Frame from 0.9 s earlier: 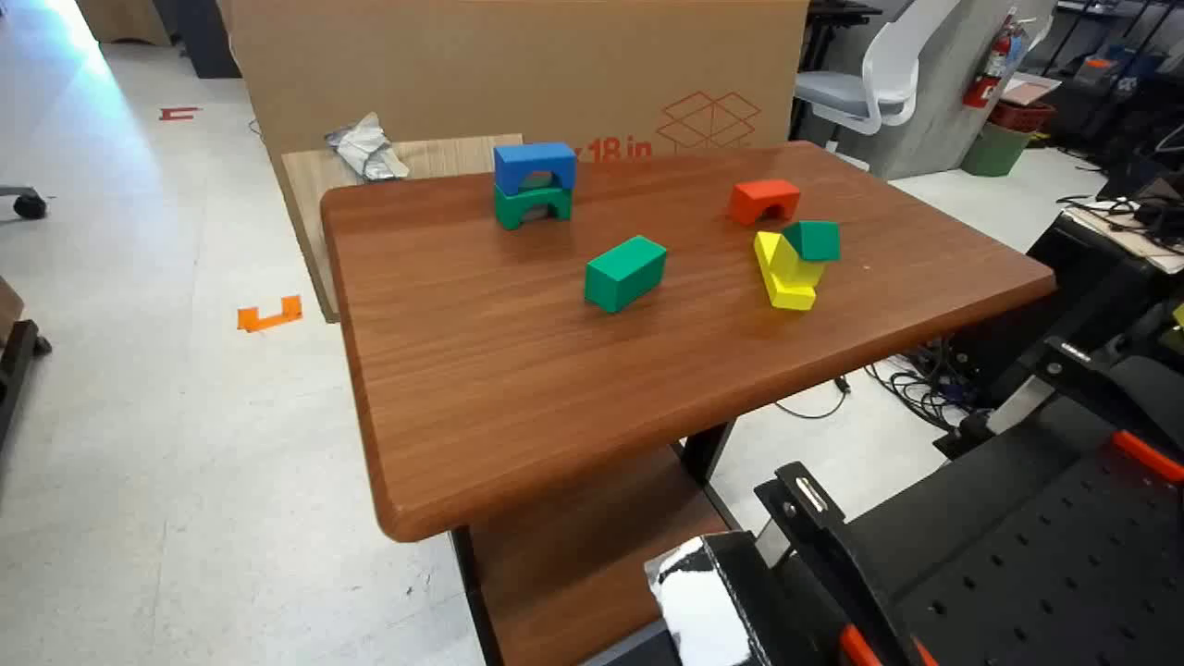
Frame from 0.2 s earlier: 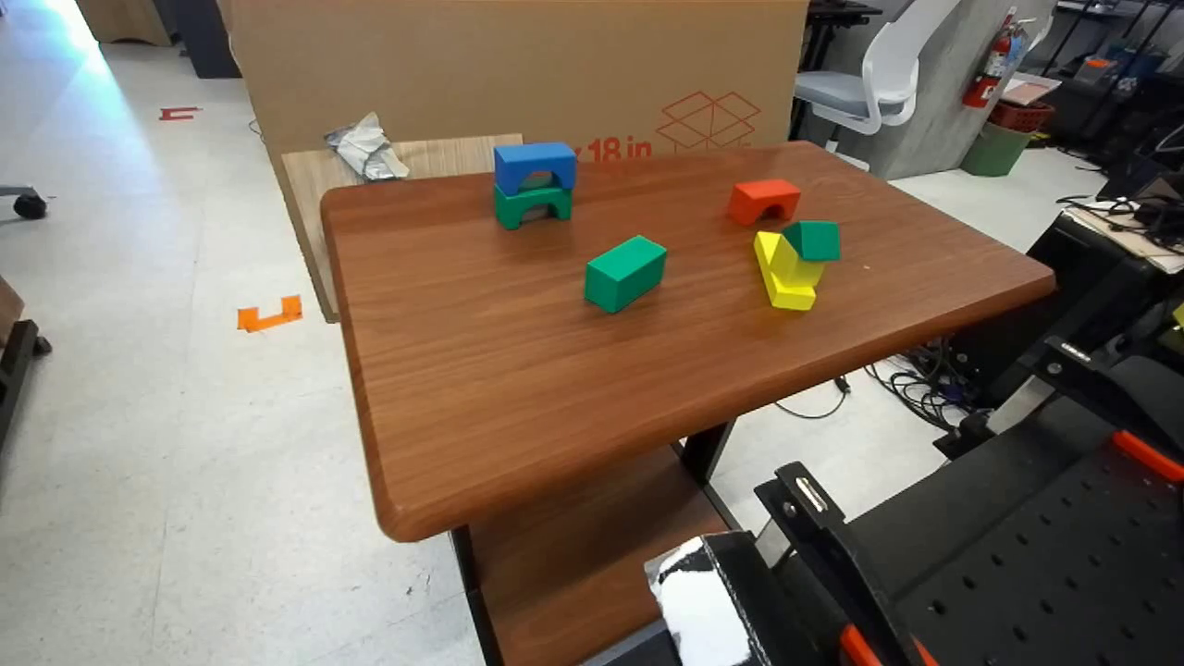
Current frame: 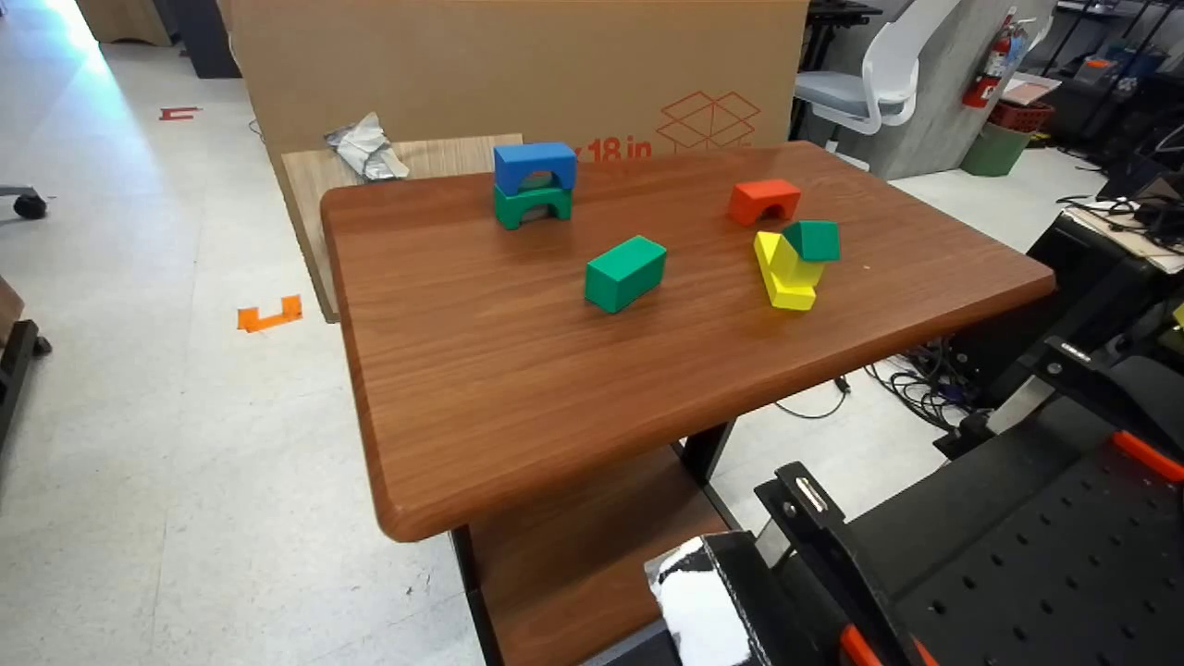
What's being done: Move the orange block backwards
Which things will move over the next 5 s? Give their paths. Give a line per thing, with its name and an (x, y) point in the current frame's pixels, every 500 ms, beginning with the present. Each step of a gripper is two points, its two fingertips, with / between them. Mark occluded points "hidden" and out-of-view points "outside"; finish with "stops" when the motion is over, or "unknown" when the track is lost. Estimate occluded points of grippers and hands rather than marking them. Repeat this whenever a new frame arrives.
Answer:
gripper: outside outside outside outside (891, 7)/(802, 2) (860, 91)/(779, 101) (861, 129)/(783, 146) (835, 157)/(761, 175) (803, 183)/(731, 202) (784, 202)/(733, 219) (791, 186)/(742, 202)

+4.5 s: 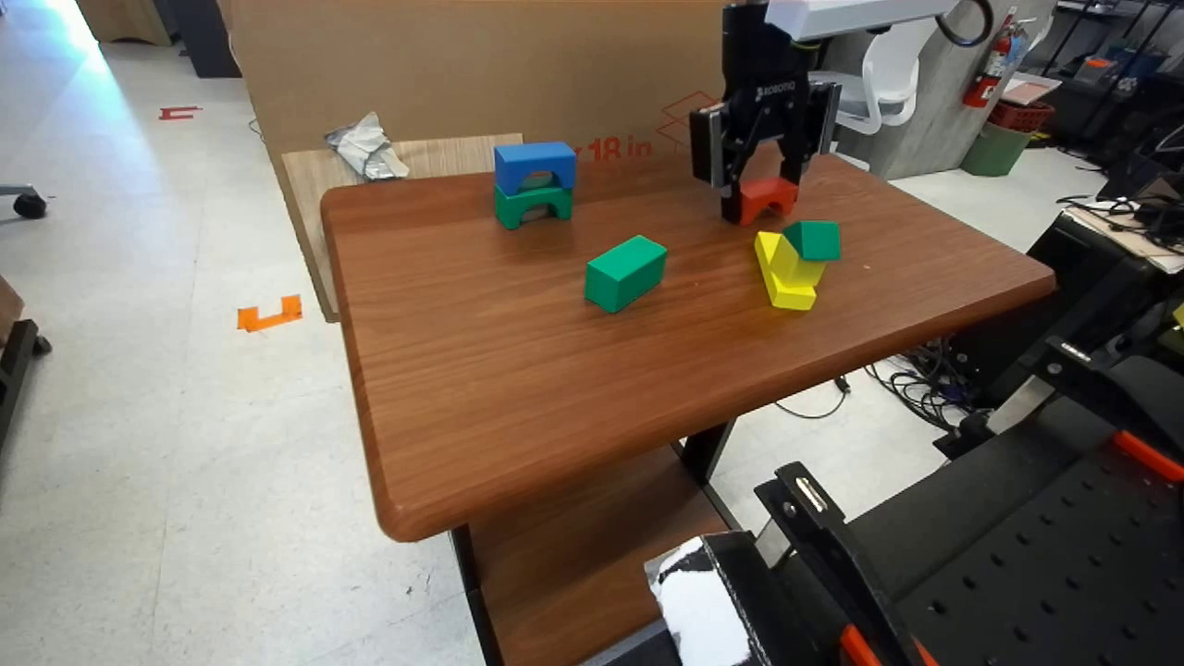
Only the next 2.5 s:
orange arch block: (764, 202) (775, 182) (785, 163) (791, 153) (774, 167) (771, 168)
gripper: (784, 203)/(733, 221) (791, 188)/(741, 205) (807, 153)/(757, 167) (811, 156)/(764, 170) (796, 168)/(749, 185) (802, 147)/(740, 169)

